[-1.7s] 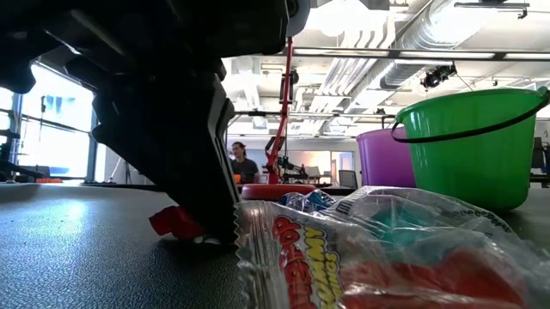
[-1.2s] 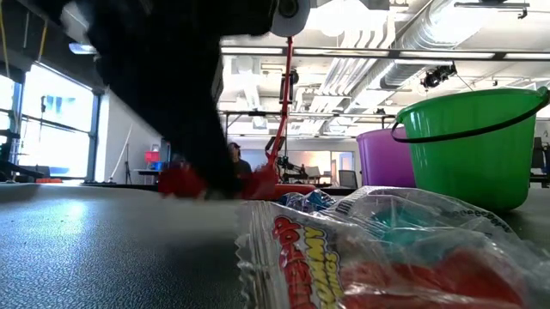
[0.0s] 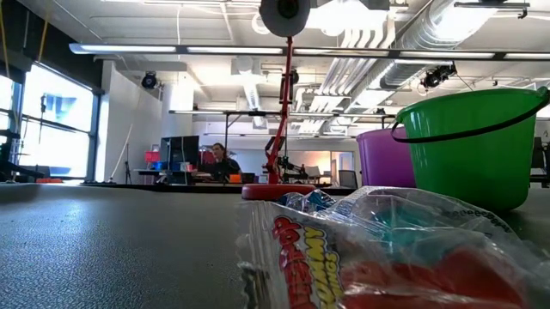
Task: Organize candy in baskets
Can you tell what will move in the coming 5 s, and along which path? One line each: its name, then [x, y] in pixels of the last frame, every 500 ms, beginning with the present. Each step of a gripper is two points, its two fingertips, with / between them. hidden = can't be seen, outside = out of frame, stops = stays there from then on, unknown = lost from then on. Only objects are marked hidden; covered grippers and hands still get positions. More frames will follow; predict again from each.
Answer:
left gripper: outside outside outside outside outside outside outside outside outside [222, 24]/[227, 20] [158, 70]/[165, 66]

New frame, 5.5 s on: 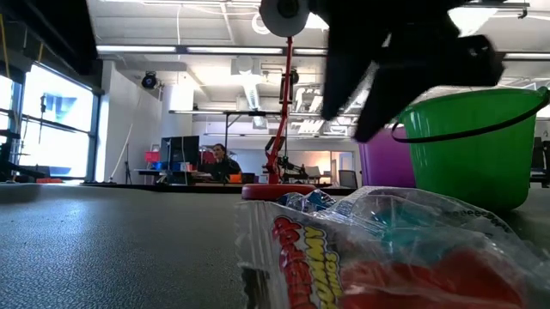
blue wrapped candy: [308, 205] [292, 205] [278, 203] [293, 156] [329, 86] [368, 82] [408, 79] hidden hidden hidden hidden
left gripper: [82, 74]/[93, 69] [42, 55]/[52, 51] [33, 59]/[43, 56] [45, 62]/[56, 59] [75, 59]/[85, 56] [96, 66]/[104, 63] [117, 73]/[123, 69] [122, 79]/[127, 75] [116, 84]/[121, 80] [109, 86]/[115, 83] [97, 79]/[103, 76]
right gripper: [327, 119]/[360, 142] [289, 187]/[329, 196] [282, 215]/[301, 216] [298, 165]/[313, 167] [332, 91]/[344, 93] [376, 87]/[386, 89] [419, 83]/[428, 86] outside outside outside outside

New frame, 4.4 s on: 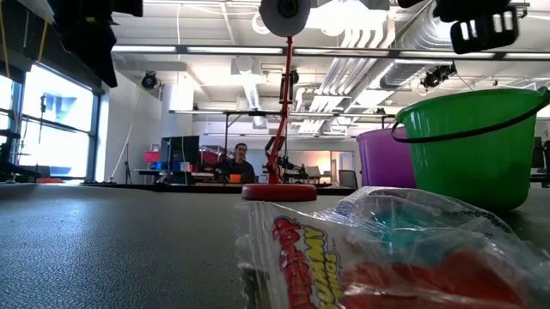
teal gummy in clear wrapper: [414, 223] [414, 223] [414, 223] [414, 223] [414, 223] [414, 223] [412, 227] [417, 232] [419, 220] [419, 172] [385, 100]
left gripper: [112, 88]/[117, 84] [99, 81]/[106, 77] [87, 74]/[95, 70] [74, 67]/[83, 63] [57, 63]/[66, 59] [45, 63]/[54, 59] [37, 62]/[46, 58] [38, 62]/[47, 58] [38, 62]/[48, 58] [40, 61]/[49, 58] [42, 60]/[52, 56]
right gripper: outside outside outside [388, 43]/[399, 46] [402, 152]/[416, 154] [411, 182]/[450, 169] [383, 215]/[412, 227] [382, 228]/[406, 240] [383, 222]/[395, 232] [385, 174]/[395, 180] [364, 106]/[371, 109]

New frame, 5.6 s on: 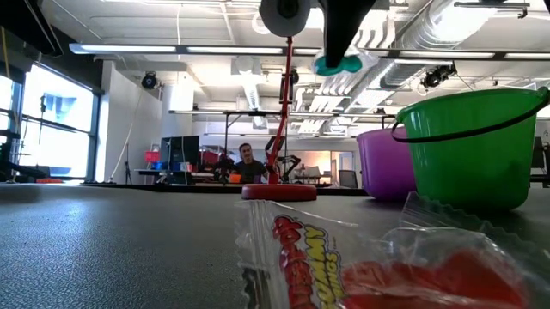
teal gummy in clear wrapper: [343, 62] [372, 65] [406, 88] [406, 96] hidden hidden hidden hidden hidden hidden hidden
left gripper: [55, 58]/[64, 55] [96, 45]/[104, 39] [143, 51]/[148, 46] [155, 62]/[160, 59] [146, 73]/[151, 70] [131, 84]/[136, 82] [134, 100]/[139, 98] [177, 97]/[183, 94] [194, 70]/[200, 66] [180, 39]/[186, 34] [161, 12]/[168, 8]
right gripper: [329, 66]/[334, 68] [357, 68]/[362, 70] [396, 91]/[401, 93] [398, 96]/[403, 98] [388, 104]/[395, 107] [375, 112]/[384, 117] [370, 96]/[378, 105] [378, 59]/[384, 74] outside outside [370, 170]/[425, 148]

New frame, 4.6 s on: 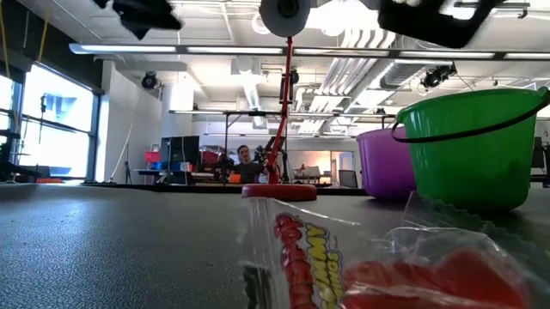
red gummy in clear wrapper: [388, 264] [388, 264] [388, 264] [383, 266] [340, 256] [315, 216] [369, 163] [393, 158] [352, 113] [339, 74] [356, 92]
left gripper: [176, 30]/[182, 25] [156, 5]/[163, 2] [155, 16]/[162, 9] [151, 36]/[156, 29] [149, 40]/[154, 34] [148, 45]/[154, 38] [144, 56]/[149, 49] [152, 69]/[156, 61] [164, 73]/[168, 63] [167, 70]/[172, 62] [169, 74]/[173, 68]
right gripper: outside [370, 170]/[425, 148] [410, 180]/[488, 152] [444, 244]/[526, 258] [405, 253]/[471, 290] [367, 219]/[390, 234] [394, 156]/[407, 163] [411, 152]/[420, 156] [363, 115]/[369, 118] [345, 79]/[349, 82] [361, 96]/[365, 99]

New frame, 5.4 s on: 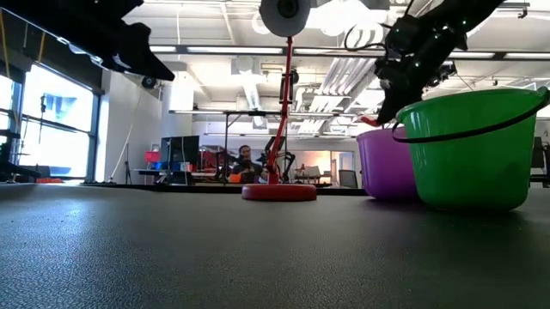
left gripper: [171, 81]/[174, 76] [174, 82]/[177, 77] [177, 82]/[184, 70] [180, 79]/[187, 65] [180, 80]/[188, 66] [182, 83]/[190, 72] stops
right gripper: [376, 122]/[380, 124] [384, 121]/[400, 125] [368, 95]/[375, 97] [335, 26]/[333, 44] [313, 1]/[315, 4] [306, 7]/[310, 22] [305, 12]/[310, 29] [343, 33]/[343, 49] [371, 36]/[367, 51] [394, 34]/[387, 48] [416, 31]/[408, 45]

